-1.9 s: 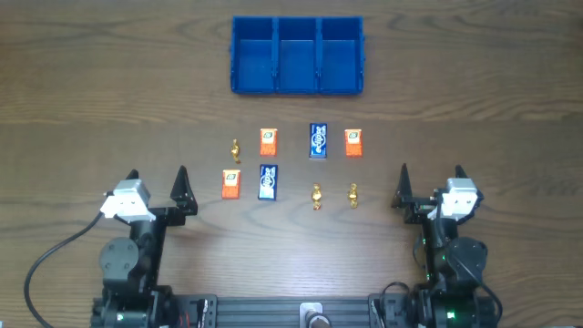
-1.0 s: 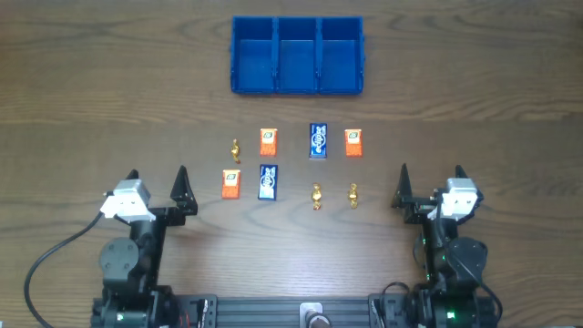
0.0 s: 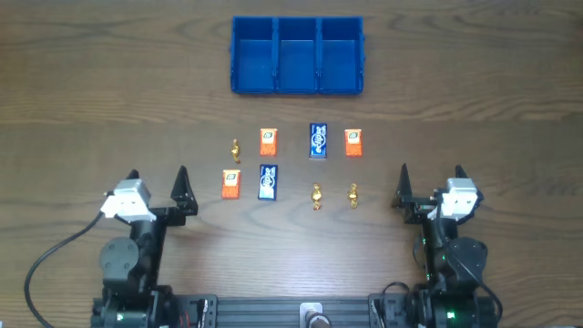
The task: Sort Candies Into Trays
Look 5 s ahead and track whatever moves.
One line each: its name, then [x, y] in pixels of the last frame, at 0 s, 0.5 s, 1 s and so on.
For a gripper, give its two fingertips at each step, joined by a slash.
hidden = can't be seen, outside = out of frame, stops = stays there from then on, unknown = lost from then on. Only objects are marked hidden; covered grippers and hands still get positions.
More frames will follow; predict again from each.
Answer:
orange Tic Tac pack: [231, 184] [231, 184] [231, 184] [231, 184] [236, 148] [244, 88] [250, 40] hidden hidden [257, 72] hidden
robot's left gripper: [143, 164]/[189, 166] [188, 145]/[231, 151] [220, 169]/[259, 172] [222, 174]/[254, 175] [229, 177]/[245, 178] [245, 104]/[261, 103] [248, 33]/[263, 32] [246, 37]/[281, 36] [256, 139]/[288, 141] [262, 141]/[291, 142] [271, 140]/[285, 140]

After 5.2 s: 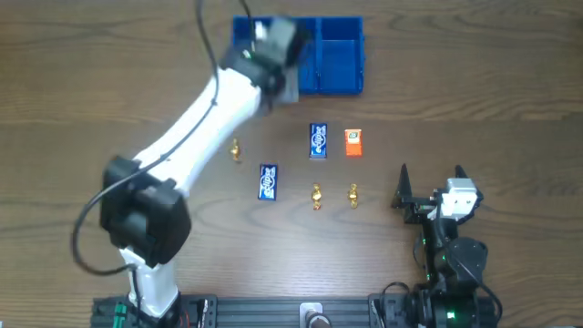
orange Tic Tac pack: [353, 143] [353, 143] [353, 143] [353, 143] hidden [353, 145] hidden hidden hidden [256, 65] [255, 72]
robot's left gripper: [276, 95]/[291, 95] [249, 40]/[263, 39] [242, 43]/[284, 42] [354, 109]/[397, 116] [355, 137]/[390, 138] [348, 139]/[382, 138] [356, 142]/[369, 141] [308, 47]/[324, 45] [255, 43]/[269, 42] [245, 43]/[273, 43] outside

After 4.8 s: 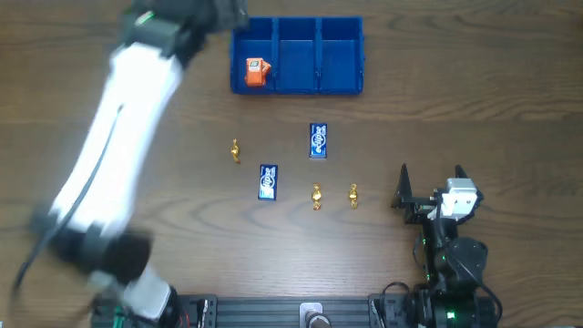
blue Eclipse mint pack: [268, 182] [268, 182] [268, 182] [268, 182] [268, 182] [268, 182] [268, 182] [268, 182] [268, 182] [269, 182] [285, 97]
robot's left gripper: outside [106, 128]/[161, 123] [142, 164]/[188, 166] stops
robot's right gripper: [407, 163]/[457, 165] [407, 163]/[457, 165] [407, 163]/[457, 165] [407, 163]/[457, 165] [404, 161]/[450, 164] [348, 92]/[391, 94] [254, 147]/[297, 144] [250, 179]/[288, 179] [259, 178]/[279, 178] [262, 177]/[274, 178] [276, 87]/[290, 88]

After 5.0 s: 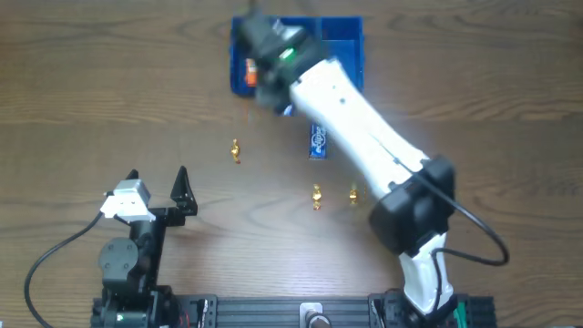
blue Eclipse mint pack: [285, 97] [299, 58] [300, 62] [302, 65] [303, 68] [303, 68] [303, 68] hidden [304, 69] stops
blue Eclipse mint pack: [318, 141] [318, 141] hidden hidden hidden hidden hidden hidden hidden [291, 68] [291, 68]
robot's right gripper: [276, 87]/[290, 88] [290, 42]/[303, 42] [280, 40]/[305, 39] [298, 63]/[331, 64] [309, 143]/[338, 145] [303, 140]/[332, 142] [312, 143]/[324, 144] [286, 37]/[300, 37] [292, 48]/[305, 48] [279, 34]/[318, 35] [219, 129]/[254, 123]

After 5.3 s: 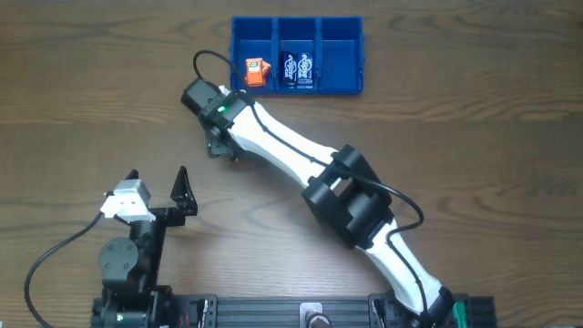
gold-wrapped candy: [236, 151] hidden hidden hidden hidden [342, 80] stops
gold-wrapped candy: hidden hidden hidden hidden [316, 197] [316, 197] [316, 197] hidden hidden hidden [338, 70]
robot's right gripper: [221, 141]/[254, 139] [222, 150]/[243, 149] [236, 150]/[242, 150] [310, 23]/[317, 24] [334, 44]/[340, 44] [325, 49]/[355, 51] [302, 180]/[333, 181] [303, 188]/[326, 190] [311, 191]/[318, 192] [346, 40]/[354, 41] [330, 35]/[354, 36]

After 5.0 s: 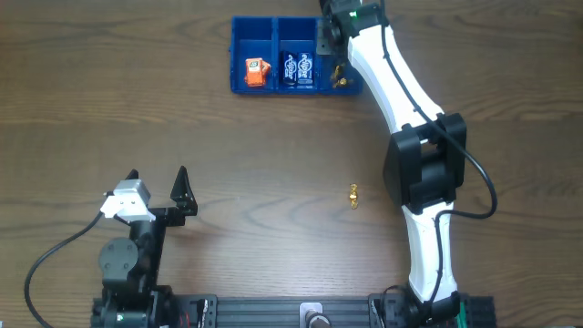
gold-wrapped candy: [353, 196] [353, 196] hidden hidden hidden hidden hidden hidden [334, 44] stops
robot's right gripper: [330, 35]/[354, 36] [333, 67]/[368, 67] [338, 192]/[369, 193] [335, 194]/[361, 195] [345, 194]/[353, 194] [348, 166]/[355, 166] [339, 33]/[346, 33] [328, 36]/[350, 36] [396, 44]/[435, 48] [414, 158]/[461, 164] [405, 163]/[452, 164]

